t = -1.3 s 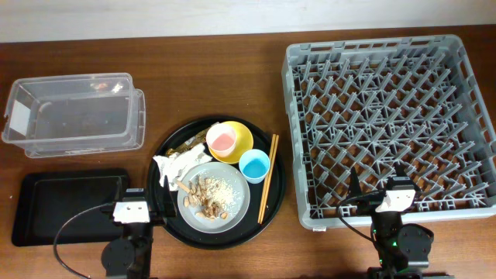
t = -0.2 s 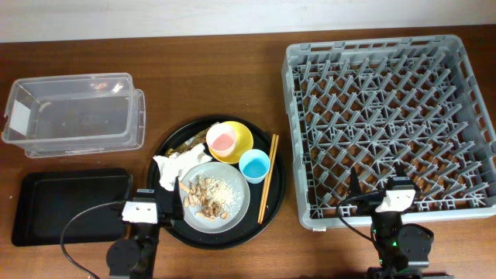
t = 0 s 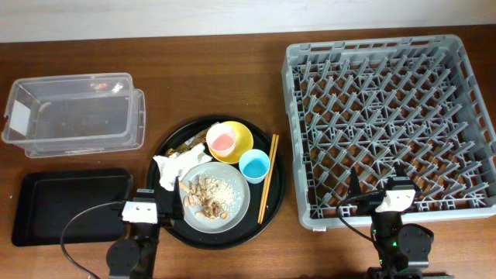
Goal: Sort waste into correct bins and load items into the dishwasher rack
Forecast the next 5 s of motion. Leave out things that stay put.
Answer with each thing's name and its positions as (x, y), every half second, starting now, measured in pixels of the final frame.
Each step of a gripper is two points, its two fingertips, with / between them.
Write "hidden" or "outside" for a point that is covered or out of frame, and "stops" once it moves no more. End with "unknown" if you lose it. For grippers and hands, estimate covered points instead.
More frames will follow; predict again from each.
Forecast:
large crumpled white napkin: (181, 165) (181, 165) (181, 165) (181, 165) (181, 165) (181, 165) (181, 165) (182, 166) (165, 135) (100, 111) (93, 111)
left gripper: (132, 175)/(177, 177) (142, 163)/(170, 171) (152, 151)/(162, 165) (163, 139)/(155, 158) (192, 140)/(188, 154) (195, 151)/(184, 156) (193, 162)/(177, 159) (187, 156)/(178, 154) (168, 121)/(163, 123) (97, 98)/(93, 101) (105, 90)/(89, 105)

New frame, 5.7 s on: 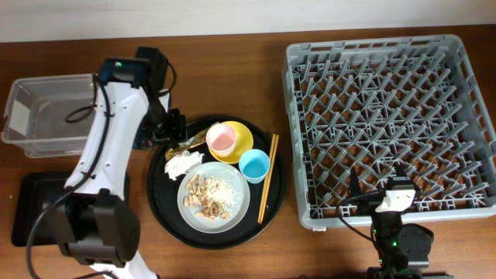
small crumpled white napkin: (183, 164) (183, 164) (166, 139) (139, 114) (98, 116) (81, 121) stops
gold-brown wrapper: (191, 142) (191, 142) (191, 142) (191, 142) (191, 142) (191, 142) (191, 142) (192, 139) hidden hidden (57, 118)
left gripper: (182, 129)/(174, 146) (189, 158)/(174, 162) (170, 138)/(159, 141) (140, 111)/(133, 118) (118, 107)/(103, 123) (186, 132)/(166, 151) (188, 143)/(174, 160) (183, 144)/(177, 150) (148, 125)/(140, 137) (114, 106)/(102, 123) (100, 131)/(84, 155)

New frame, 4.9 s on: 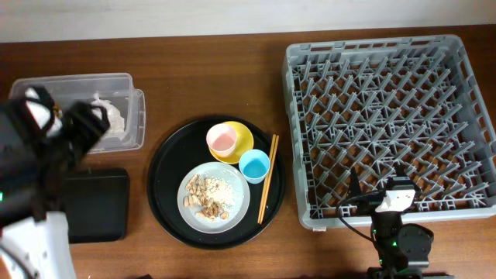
blue cup: (254, 166) (254, 166) (254, 166) hidden hidden hidden (254, 166) (278, 154) (318, 134) (358, 115) (373, 118)
wooden chopstick: (270, 179) (270, 179) (270, 179) (270, 179) (270, 179) (270, 179) (271, 180) (267, 179) (261, 179) (254, 178) (253, 178)
wooden chopstick: (267, 178) (267, 178) (267, 178) (267, 178) (267, 178) (267, 178) (268, 179) (264, 179) (257, 178) (250, 178) (249, 177)
left gripper: (106, 122)/(89, 145) (76, 165)/(64, 198) stops
right gripper: (353, 169)/(398, 164) (353, 169)/(398, 164) (329, 186)/(367, 166) (292, 186)/(322, 168) (254, 186)/(277, 170) (228, 185)/(242, 173) (243, 183)/(253, 176) (277, 165)/(283, 160) (322, 137)/(326, 133) (368, 109)/(370, 105) (391, 122)/(393, 116)

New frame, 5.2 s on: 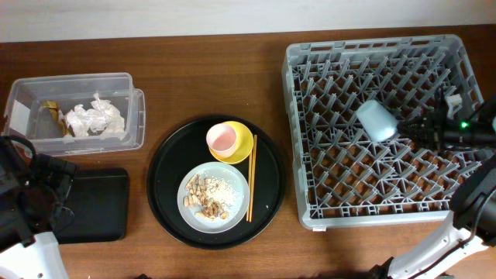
blue cup: (377, 121) hidden hidden (383, 136) stops
pink cup: (222, 139) (222, 139) hidden hidden (303, 63) (349, 77) (352, 85) (367, 97) (375, 105) stops
right gripper: (398, 129)/(399, 123) (324, 143)/(334, 128) (257, 150)/(266, 140) (235, 125)/(240, 119) (306, 66)/(306, 61) (360, 72)/(361, 68) (364, 79)/(365, 75) (403, 67)/(404, 59) (394, 80)/(402, 76) (337, 87)/(343, 80) (264, 108)/(268, 98)

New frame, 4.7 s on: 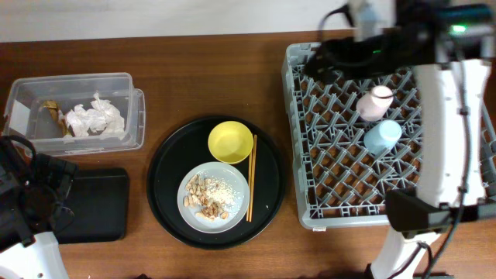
yellow bowl: (231, 142) (231, 142) (234, 132) (255, 129) (303, 140) (351, 152) (371, 170) (378, 183) stops
right gripper: (308, 78)/(307, 64) (226, 134)/(233, 127) (213, 138)/(219, 133) (238, 133)/(242, 129) (296, 137)/(298, 133) (353, 141)/(354, 137) (391, 148)/(390, 141) (405, 156)/(405, 147) (396, 171)/(403, 169) (344, 164)/(348, 154) (296, 157)/(298, 143)

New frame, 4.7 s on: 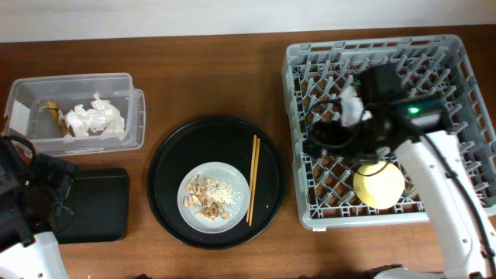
wooden chopstick: (254, 181) (254, 181) (254, 181) (254, 179) (254, 173) (304, 112) (352, 89) (332, 105) stops
wooden chopstick: (251, 178) (251, 178) (251, 178) (251, 178) (249, 178) (249, 177) (249, 177) (249, 177) (249, 177) (280, 127) (341, 101)
right gripper: (312, 153)/(310, 136) (286, 159)/(291, 148) (260, 164)/(271, 160) (250, 162)/(261, 161) (251, 151)/(257, 151) (301, 96)/(306, 96) (343, 74)/(347, 68) (296, 105)/(301, 93) (255, 150)/(263, 148) (277, 107)/(283, 107) (337, 83)/(342, 83)

